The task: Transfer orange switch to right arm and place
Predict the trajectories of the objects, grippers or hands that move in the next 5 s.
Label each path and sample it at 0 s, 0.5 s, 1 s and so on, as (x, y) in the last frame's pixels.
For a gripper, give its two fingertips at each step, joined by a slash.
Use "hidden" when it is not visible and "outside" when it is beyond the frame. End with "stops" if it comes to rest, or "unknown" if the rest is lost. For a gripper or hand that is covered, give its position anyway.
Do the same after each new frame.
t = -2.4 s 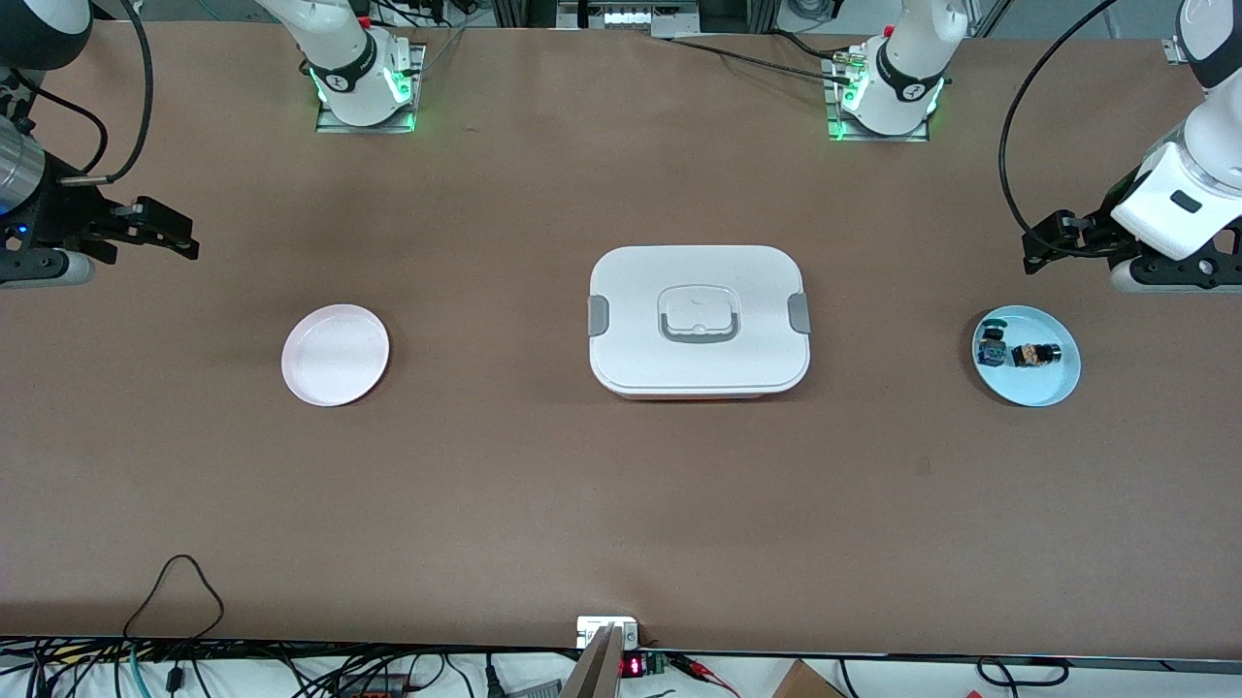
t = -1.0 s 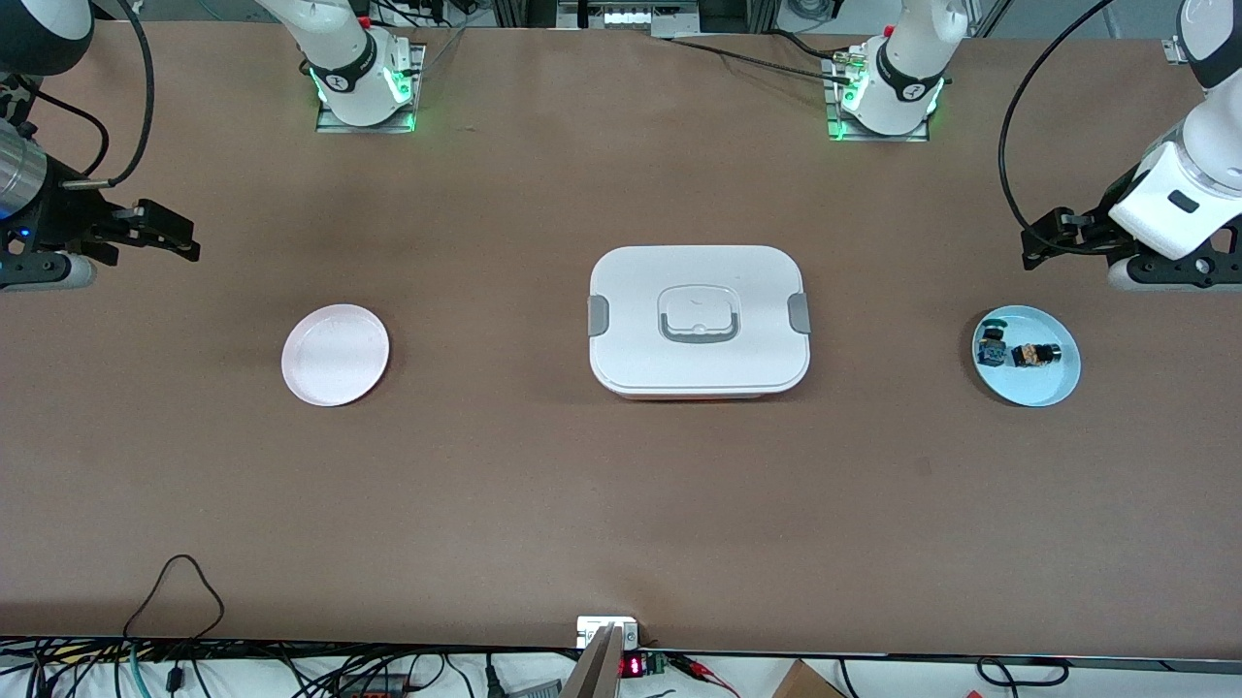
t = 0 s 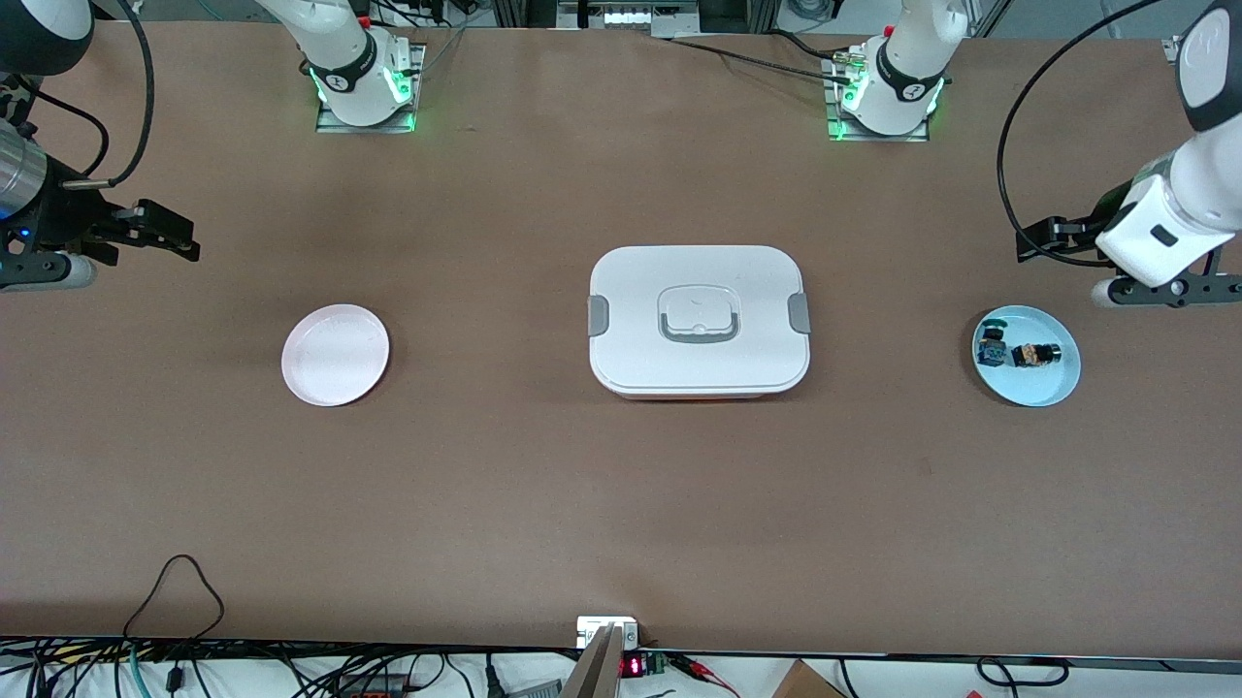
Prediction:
orange and black switch: (1036, 355) (1036, 355) (1036, 355) (1036, 355) (1036, 355) (1036, 355) (1035, 354) (1051, 345) (1043, 338) (980, 331) (883, 323)
robot's left gripper: (1021, 254)/(1095, 252) (1063, 287)/(1130, 280) (1052, 366)/(1112, 364) (1029, 361)/(1082, 360) (1017, 356)/(1068, 354) (1008, 355)/(1058, 354) (1015, 358)/(1052, 357) (1030, 360)/(1069, 361) (1048, 341)/(1090, 349) (963, 325)/(995, 348) (871, 301)/(874, 344)
robot's right gripper: (118, 258)/(193, 254) (119, 258)/(193, 255) (121, 260)/(195, 256) (121, 260)/(196, 257) (124, 262)/(197, 258) (126, 263)/(199, 260) (126, 263)/(199, 260) (126, 263)/(199, 260) (126, 264)/(199, 260) (117, 265)/(192, 261) (203, 272)/(254, 260)

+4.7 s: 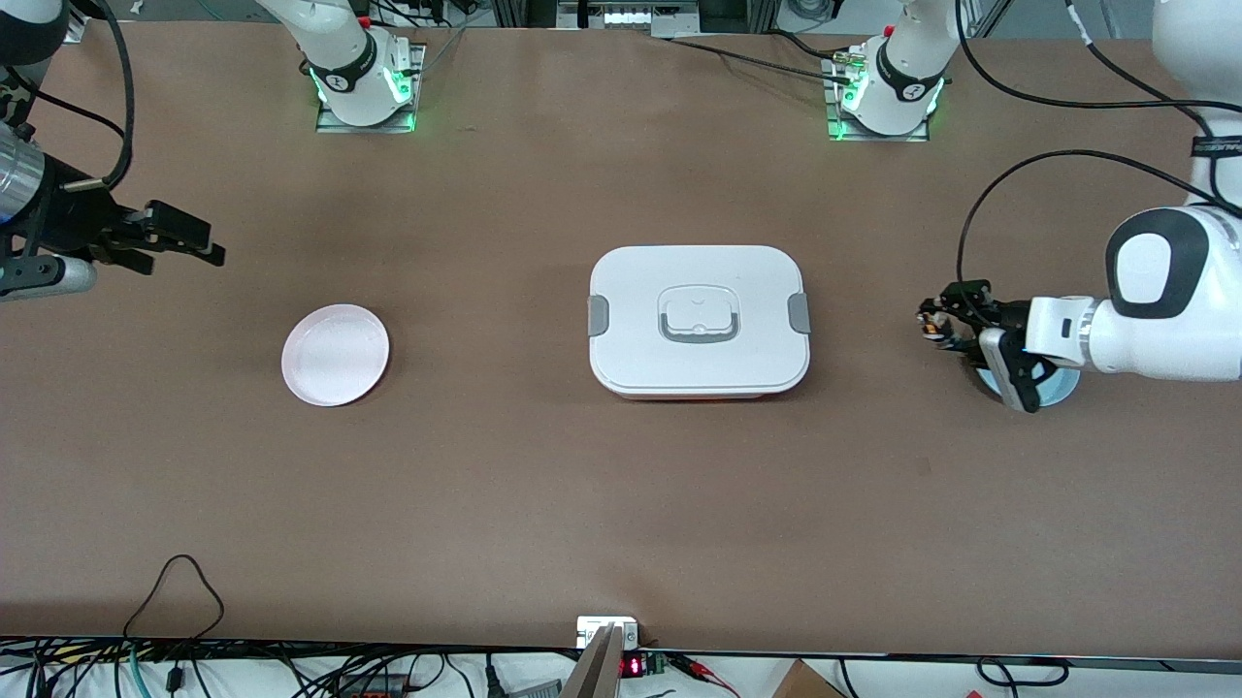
orange and black switch: (937, 324) (828, 322) (706, 308) (626, 294) (573, 283) (568, 282) (563, 278) (557, 275) (557, 275) (553, 278) (538, 285)
robot's left gripper: (924, 308)/(940, 342) (822, 294)/(816, 341) (700, 277)/(692, 327) (608, 272)/(607, 323) (558, 259)/(561, 310) (556, 259)/(560, 310) (549, 251)/(552, 302) (546, 250)/(550, 301) (546, 251)/(550, 302) (553, 244)/(559, 312) (570, 248)/(575, 319)
robot's right gripper: (151, 267)/(217, 259) (272, 275)/(299, 261) (362, 258)/(361, 244) (455, 250)/(448, 240) (525, 256)/(518, 240) (561, 253)/(555, 235) (565, 267)/(556, 253) (569, 269)/(563, 256) (571, 268)/(567, 259) (567, 271)/(563, 262) (554, 280)/(550, 272)

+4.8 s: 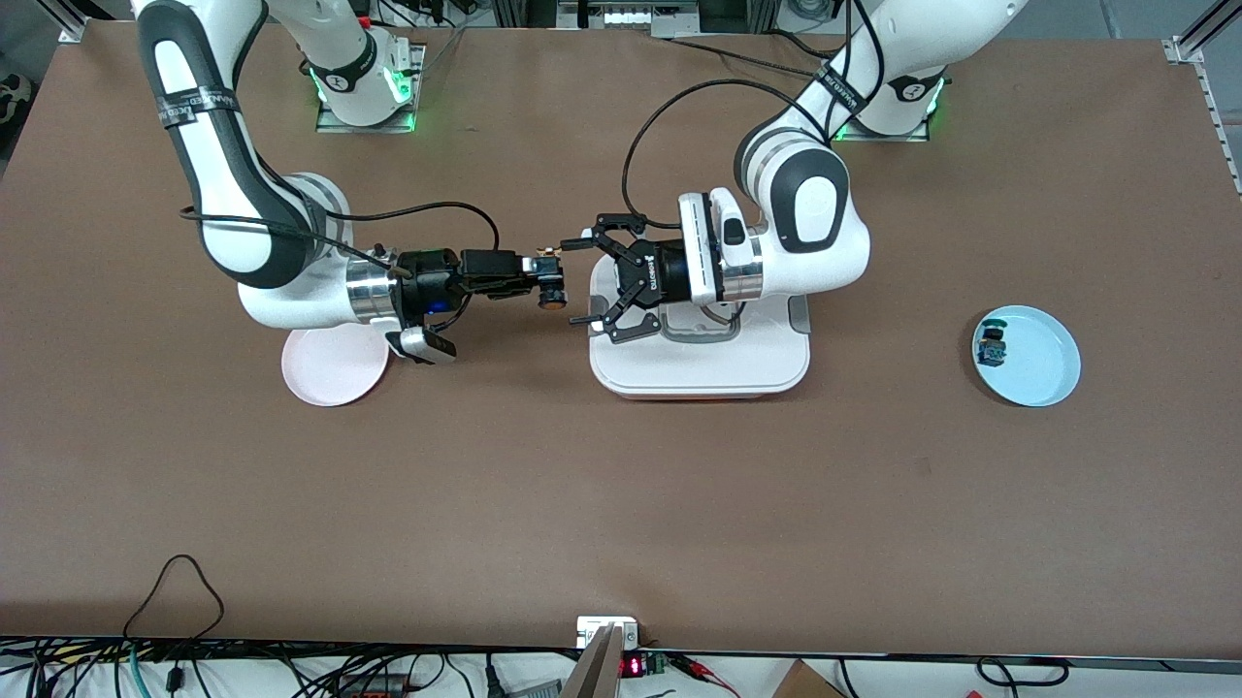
orange and black switch: (549, 279) (519, 295) (479, 305) (426, 314) (377, 323) (361, 331) (345, 340) (332, 347) stops
robot's left gripper: (561, 250)/(569, 320) (617, 251)/(614, 323) (722, 243)/(709, 312) (794, 248)/(788, 312) (890, 257)/(908, 319) (913, 231)/(960, 286) (948, 235)/(1022, 270) (995, 261)/(1076, 268) (1006, 237)/(1088, 246) stops
robot's right gripper: (564, 273)/(560, 265) (534, 290)/(531, 283) (487, 300)/(490, 292) (439, 300)/(449, 287) (363, 331)/(377, 312) (318, 348)/(330, 325) (310, 362)/(319, 340) (321, 361)/(328, 340) (320, 362)/(325, 341) stops

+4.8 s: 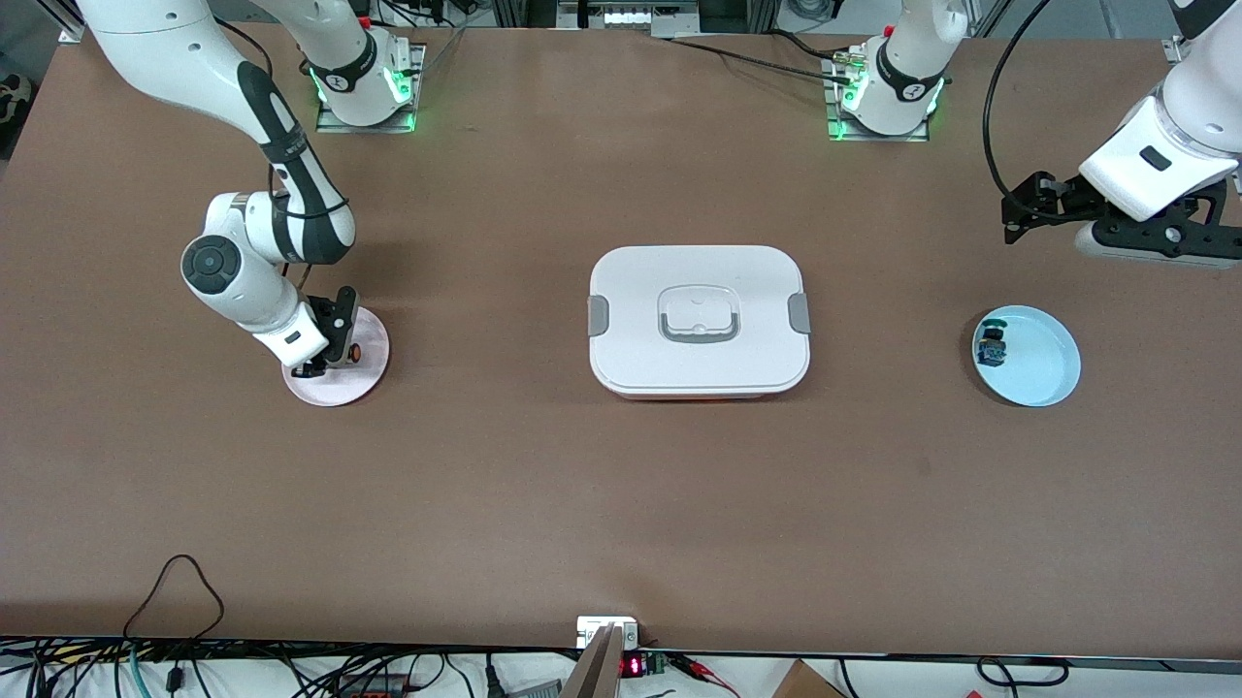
robot's right gripper: (329, 366)/(334, 346) (309, 380)/(323, 333) (268, 389)/(287, 334) (208, 396)/(244, 336) (191, 361)/(254, 321) (201, 302)/(271, 288) (93, 285)/(170, 280) (77, 263)/(154, 262) (82, 250)/(156, 251) (71, 245)/(148, 245) (83, 242)/(160, 241)

